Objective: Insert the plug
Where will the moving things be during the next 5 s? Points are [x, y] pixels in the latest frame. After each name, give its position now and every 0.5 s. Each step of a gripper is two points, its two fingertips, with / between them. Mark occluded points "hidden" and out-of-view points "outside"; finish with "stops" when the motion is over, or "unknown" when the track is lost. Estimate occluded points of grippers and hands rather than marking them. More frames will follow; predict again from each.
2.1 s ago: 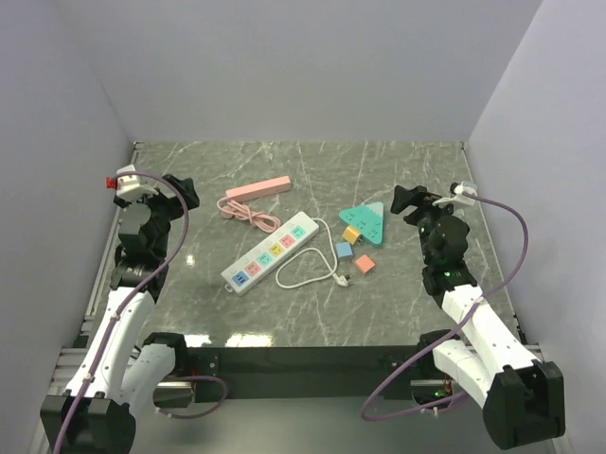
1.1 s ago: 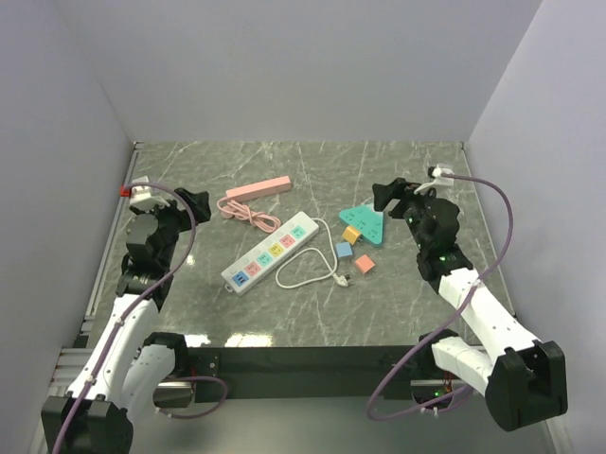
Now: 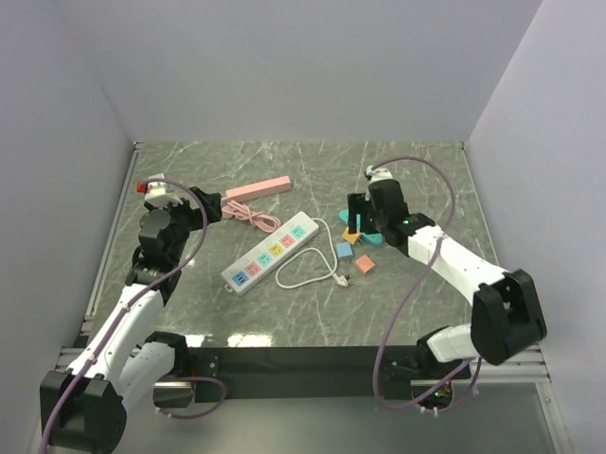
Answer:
robot's right gripper: [349, 222]/[373, 220] [330, 242]/[353, 238] [333, 249]/[355, 246] [337, 249]/[356, 247] [334, 253]/[352, 251] [336, 255]/[355, 253] [345, 248]/[370, 248] [352, 259]/[378, 260] [355, 264]/[377, 264] [353, 266]/[374, 266] [354, 261]/[374, 260]

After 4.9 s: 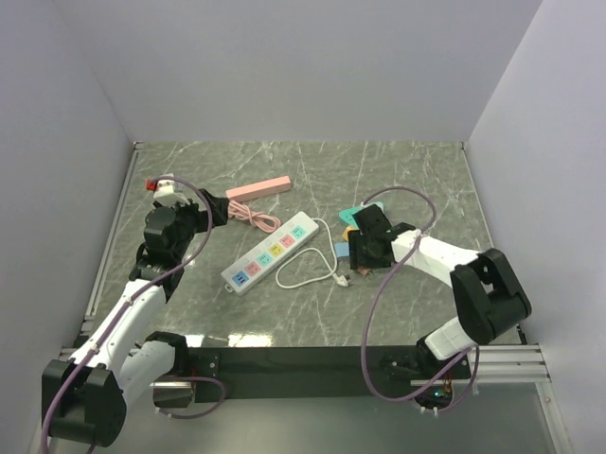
salmon cube plug: [365, 267] hidden hidden [293, 202] [286, 202] [283, 200] [280, 201] [279, 202] [279, 203] [282, 206] [294, 224]
robot's left gripper: [198, 204]/[226, 198] [213, 203]/[241, 202] [255, 209]/[281, 221] [278, 213]/[302, 230] [281, 204]/[302, 216] [287, 204]/[299, 210] [278, 201]/[299, 210] [274, 200]/[296, 209] [283, 204]/[294, 209] [288, 210]/[298, 217] [299, 226]/[305, 234]
robot's right gripper: [354, 266]/[373, 266] [337, 231]/[355, 229] [308, 219]/[324, 218] [287, 206]/[299, 206] [278, 207]/[289, 208] [275, 205]/[285, 206] [273, 205]/[282, 206] [272, 205]/[280, 207] [271, 207]/[280, 209] [276, 212]/[287, 210] [292, 216]/[305, 208]

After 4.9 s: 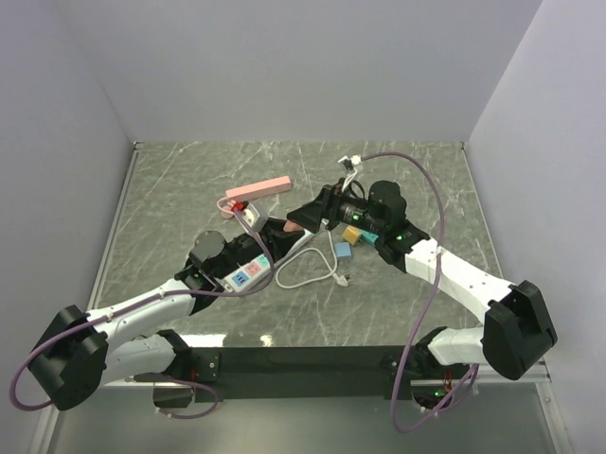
salmon cube plug: [294, 224] [298, 223] [301, 229] [304, 234] [304, 237] [306, 233] [308, 225] [314, 214] [305, 218] [292, 228] [288, 228]
robot's left gripper: [298, 223]/[304, 231] [302, 226]/[307, 233] [303, 229]/[306, 237] [307, 239]/[308, 246] [308, 243]/[309, 250] [305, 233]/[310, 247] [288, 221]/[302, 239] [261, 224]/[282, 236] [246, 229]/[270, 232] [237, 230]/[262, 230] [234, 238]/[259, 236]
robot's right gripper: [288, 213]/[302, 207] [300, 237]/[309, 223] [308, 243]/[315, 225] [309, 243]/[314, 226] [304, 242]/[306, 235] [306, 238]/[309, 231] [309, 227]/[313, 220] [315, 217]/[320, 211] [300, 214]/[308, 210] [290, 231]/[297, 227] [286, 226]/[295, 223]

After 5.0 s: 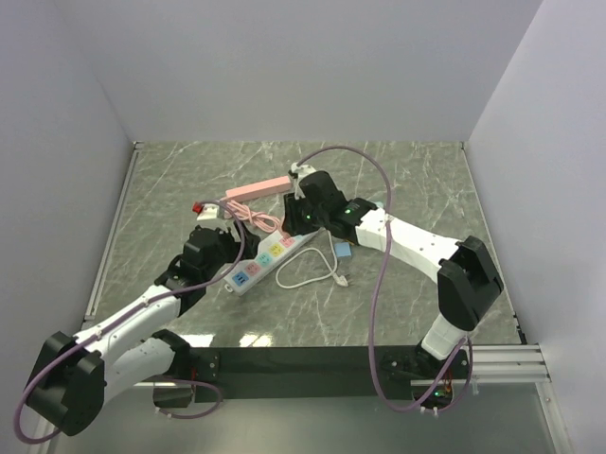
salmon cube plug: [288, 228] [259, 259] [250, 255] [288, 226] [308, 238] [311, 244] [314, 244] [307, 253] [296, 275] hidden hidden
blue cube plug: [343, 251] hidden hidden [343, 251] [343, 251] [343, 251] [351, 250] [360, 248] stops
white power strip: [270, 253] [270, 253] [270, 253] [270, 253] [270, 253] [271, 253] [281, 260] [295, 263] stops
robot's left gripper: [233, 238]/[258, 237] [197, 237]/[223, 226] [200, 242]/[225, 231] [214, 247]/[238, 239] [222, 256]/[244, 249] [236, 259]/[258, 254] [259, 271]/[280, 269] [278, 277]/[298, 278] [259, 260]/[280, 260] [257, 266]/[278, 265] [259, 268]/[279, 268]
robot's right gripper: [283, 228]/[292, 225] [250, 266]/[256, 260] [247, 253]/[255, 248] [284, 224]/[293, 221] [306, 235]/[314, 233] [308, 242]/[316, 239] [312, 241]/[321, 239] [305, 247]/[314, 245] [292, 270]/[302, 270] [292, 278]/[302, 279] [293, 278]/[303, 280]

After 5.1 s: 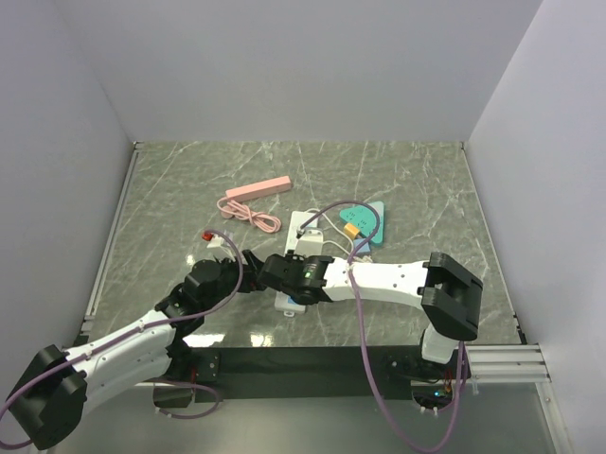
robot's left gripper: [259, 268]/[279, 268] [259, 268]/[279, 268] [259, 268]/[279, 268] [258, 270]/[278, 269] [261, 271]/[280, 271] [260, 271]/[280, 272] [259, 272]/[278, 272] [257, 272]/[277, 272] [257, 273]/[277, 272] [251, 271]/[273, 270] [244, 266]/[266, 264]
robot's right gripper: [294, 277]/[304, 278] [295, 273]/[305, 274] [294, 274]/[304, 275] [293, 273]/[303, 275] [291, 277]/[301, 278] [291, 278]/[301, 279] [290, 278]/[300, 279] [289, 278]/[299, 279] [289, 278]/[298, 279] [282, 277]/[306, 276] [292, 273]/[317, 272]

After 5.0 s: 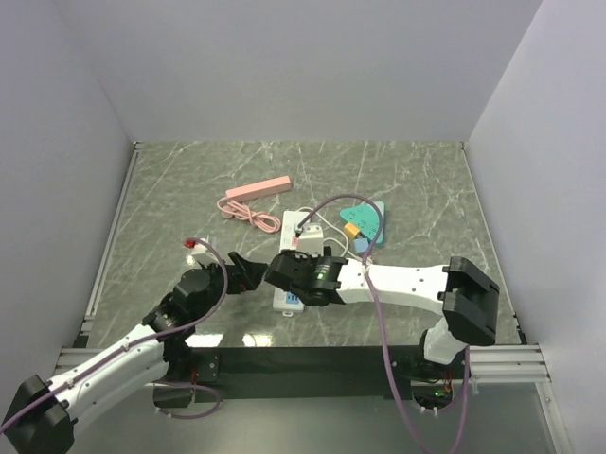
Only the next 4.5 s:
robot's left gripper: [244, 266]/[266, 264] [241, 259]/[266, 256] [246, 255]/[271, 254] [250, 248]/[275, 248] [250, 250]/[275, 251] [249, 250]/[275, 250] [249, 250]/[274, 250] [247, 247]/[272, 247] [257, 242]/[280, 247] [283, 242]/[305, 255]
robot's right gripper: [294, 274]/[319, 273] [333, 235]/[355, 236] [342, 226]/[362, 222] [346, 225]/[365, 222] [348, 244]/[367, 242] [352, 246]/[372, 245] [356, 249]/[373, 249] [364, 245]/[378, 245] [361, 219]/[376, 220] [324, 217]/[337, 217]

